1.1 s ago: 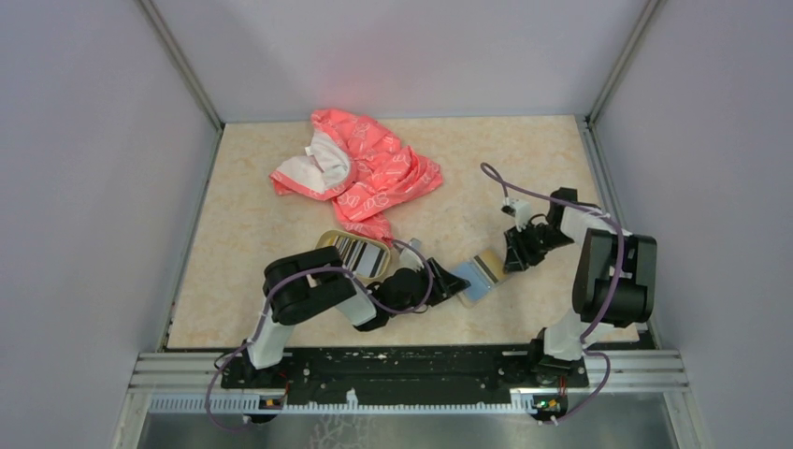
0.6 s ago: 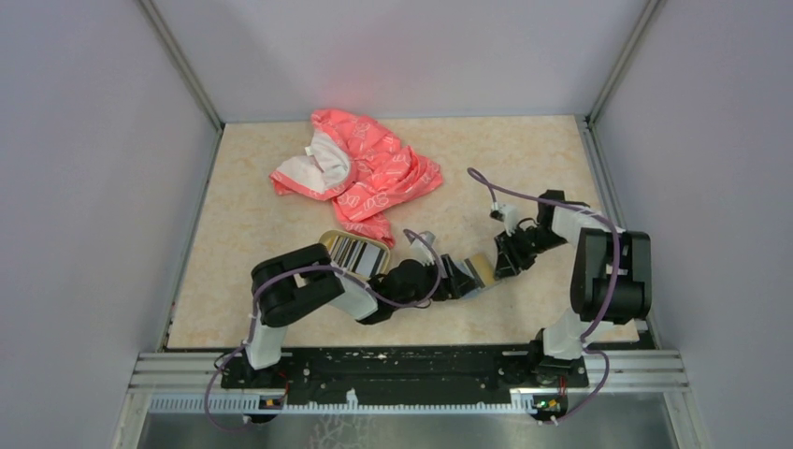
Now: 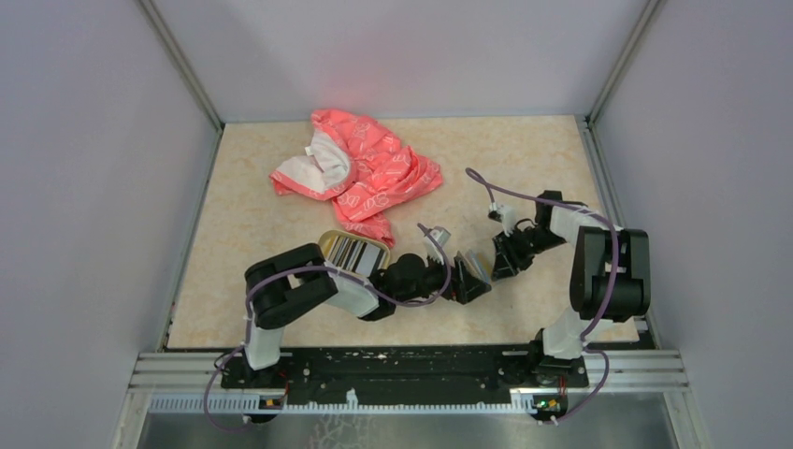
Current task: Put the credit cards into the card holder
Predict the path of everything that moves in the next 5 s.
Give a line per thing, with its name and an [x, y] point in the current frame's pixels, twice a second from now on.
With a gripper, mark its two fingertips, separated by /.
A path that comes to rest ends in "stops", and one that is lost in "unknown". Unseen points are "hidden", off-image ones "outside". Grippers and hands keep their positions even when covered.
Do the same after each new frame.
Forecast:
robot's left gripper: [470, 276]/[489, 285] [476, 271]/[484, 275] [477, 270]/[480, 270] [475, 266]/[479, 267] [481, 257]/[481, 258] stops
robot's right gripper: [492, 278]/[497, 274] [493, 275]/[499, 270] [504, 248]/[505, 247] [490, 274]/[490, 274] [492, 265]/[493, 263] [499, 252]/[504, 247] [499, 254]/[503, 251] [498, 256]/[503, 251] [500, 254]/[501, 253] [495, 258]/[496, 258] [487, 266]/[487, 266]

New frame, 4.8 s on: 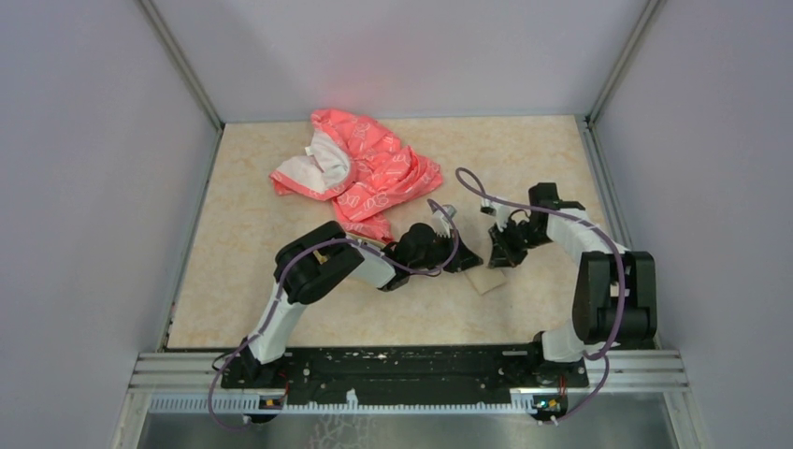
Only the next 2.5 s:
robot's left gripper: [481, 260]/[481, 260] [481, 261]/[482, 261] [481, 261]/[482, 261] [480, 260]/[481, 260] [464, 249]/[469, 250] [387, 217]/[411, 237]
robot's right gripper: [489, 265]/[489, 265] [486, 264]/[486, 264] [485, 267]/[485, 266] [483, 270]/[483, 269] [487, 257]/[493, 245] [503, 217]/[535, 189]

